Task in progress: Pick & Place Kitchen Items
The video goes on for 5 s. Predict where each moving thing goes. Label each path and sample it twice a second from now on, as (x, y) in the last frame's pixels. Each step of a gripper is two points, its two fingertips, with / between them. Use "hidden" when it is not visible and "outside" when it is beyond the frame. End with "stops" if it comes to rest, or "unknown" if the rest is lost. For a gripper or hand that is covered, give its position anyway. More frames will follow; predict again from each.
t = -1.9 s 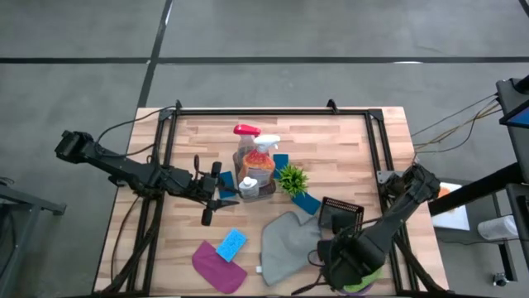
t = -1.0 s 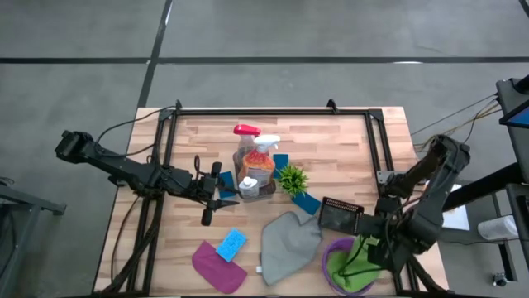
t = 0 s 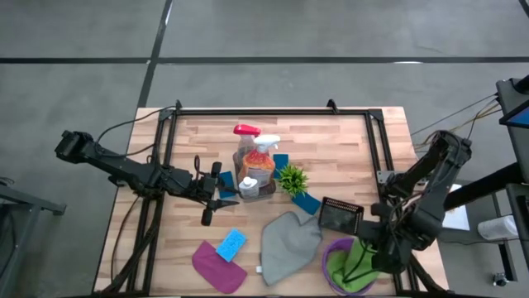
robot's left gripper: (241, 193)/(239, 203) (241, 193)/(239, 203) (241, 193)/(239, 203) (241, 193)/(239, 203) (240, 192)/(239, 202) (240, 191)/(239, 201) (240, 192)/(239, 201) (243, 204)/(241, 213) (260, 225)/(259, 235) (272, 235)/(269, 252) (276, 235)/(274, 252)
robot's right gripper: (368, 243)/(368, 243) (352, 261)/(352, 261) (345, 265)/(345, 265) (343, 271)/(342, 258) (347, 270)/(347, 247) (318, 281)/(314, 257) (296, 289)/(283, 268) (321, 241)/(313, 217) (323, 234)/(317, 211) stops

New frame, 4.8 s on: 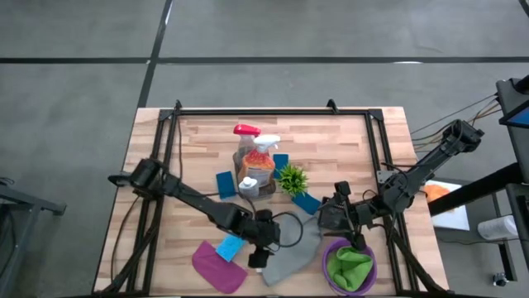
gray cloth: (288, 246) (288, 245) (288, 244) (283, 243) (280, 230) (283, 220) (280, 223) (277, 229) (275, 237) (273, 236) (273, 228)
robot's left gripper: (275, 236)/(272, 254) (274, 235)/(273, 252) (272, 234)/(272, 243) (268, 234)/(268, 234) (275, 223)/(275, 223) (284, 212)/(284, 213) (286, 214)/(286, 214) (284, 225)/(284, 225) (283, 225)/(283, 225) (262, 238)/(262, 238) (251, 223)/(251, 223)
robot's right gripper: (323, 234)/(316, 211) (323, 234)/(316, 211) (323, 234)/(316, 211) (323, 234)/(316, 211) (322, 234)/(316, 211) (309, 234)/(304, 212) (283, 228)/(280, 206) (275, 231)/(274, 223) (277, 235)/(276, 235) stops

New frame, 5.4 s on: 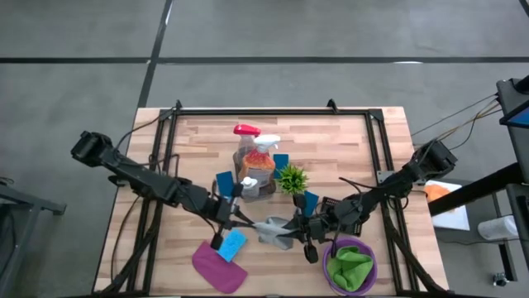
gray cloth: (275, 232) (277, 234) (289, 244) (324, 256) (343, 259) (350, 268) (356, 269) (363, 267) (369, 266) (368, 266) (362, 266)
robot's left gripper: (255, 227)/(255, 227) (258, 223)/(257, 227) (257, 209)/(250, 233) (241, 203)/(234, 226) stops
robot's right gripper: (278, 240)/(278, 240) (279, 241)/(279, 241) (290, 251)/(290, 251) (330, 260)/(330, 260) (348, 265)/(348, 265) (352, 272)/(352, 272) (347, 269)/(347, 269) (344, 268)/(344, 268) (338, 265)/(338, 263) (339, 276)/(335, 257) (345, 275)/(342, 253)

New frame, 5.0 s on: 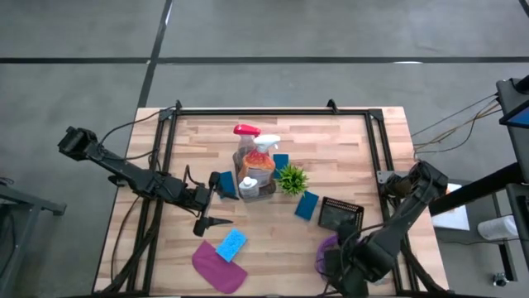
gray cloth: (362, 266) (350, 263) (348, 262) (349, 262) (350, 261) (348, 261) (347, 261) (346, 260) stops
robot's right gripper: (345, 275)/(342, 253) (357, 271)/(356, 249) (366, 279)/(367, 257) (363, 282)/(364, 260) (361, 270)/(361, 267) (358, 264)/(358, 264) (346, 258)/(346, 258) (339, 269)/(339, 269) (332, 270)/(332, 270) (332, 264)/(332, 264) (332, 270)/(329, 259)

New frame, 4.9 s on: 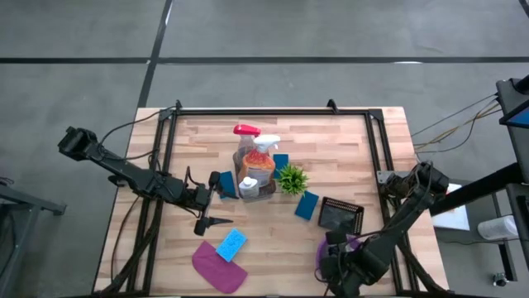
magenta cloth: (218, 267) (218, 267) (218, 267) (218, 267) (218, 267) (218, 267) (218, 267) (216, 265) (206, 250) (204, 245) (202, 244)
light blue sponge: (231, 244) (231, 244) (231, 244) (231, 244) (231, 244) (231, 244) (231, 244) (230, 244) (225, 233) stops
robot's left gripper: (239, 199)/(233, 222) (239, 199)/(233, 222) (239, 199)/(233, 222) (239, 199)/(233, 222) (234, 210)/(227, 231) (220, 222)/(216, 241) (209, 237)/(209, 255) (204, 242)/(207, 260) (192, 224)/(196, 236) (190, 240)/(190, 240) (203, 260)/(203, 261)
robot's right gripper: (331, 268)/(330, 261) (331, 279)/(327, 260) (323, 278)/(318, 258) (298, 272)/(292, 254) (284, 287)/(276, 270) (281, 289)/(273, 271) (284, 286)/(277, 269) stops

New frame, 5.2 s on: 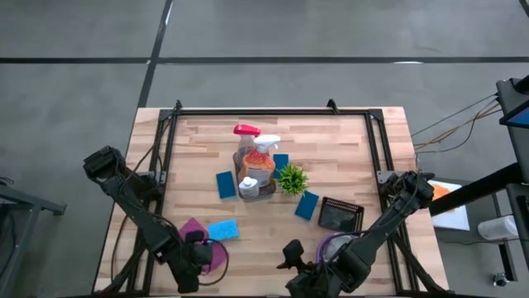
magenta cloth: (202, 244) (202, 243) (203, 244) (207, 248) (210, 252) (224, 247) (239, 239) (237, 244) (230, 260) (232, 265) (231, 265)
light blue sponge: (222, 230) (222, 229) (222, 230) (221, 234) (221, 238) (230, 236) (240, 232) stops
robot's left gripper: (205, 264)/(204, 269) (206, 257)/(205, 273) (203, 252)/(203, 261) (198, 264)/(198, 264) (206, 263)/(206, 263) (223, 250)/(223, 250) (238, 241)/(238, 241) (238, 248)/(238, 248) (222, 265)/(222, 265) stops
robot's right gripper: (286, 286)/(278, 269) (286, 286)/(278, 268) (286, 286)/(278, 269) (286, 286)/(278, 269) (272, 291)/(264, 274) (255, 273)/(249, 257) (245, 247)/(246, 232) (245, 252)/(246, 237) (248, 269)/(246, 251) (240, 267)/(237, 248) (238, 263)/(238, 262)

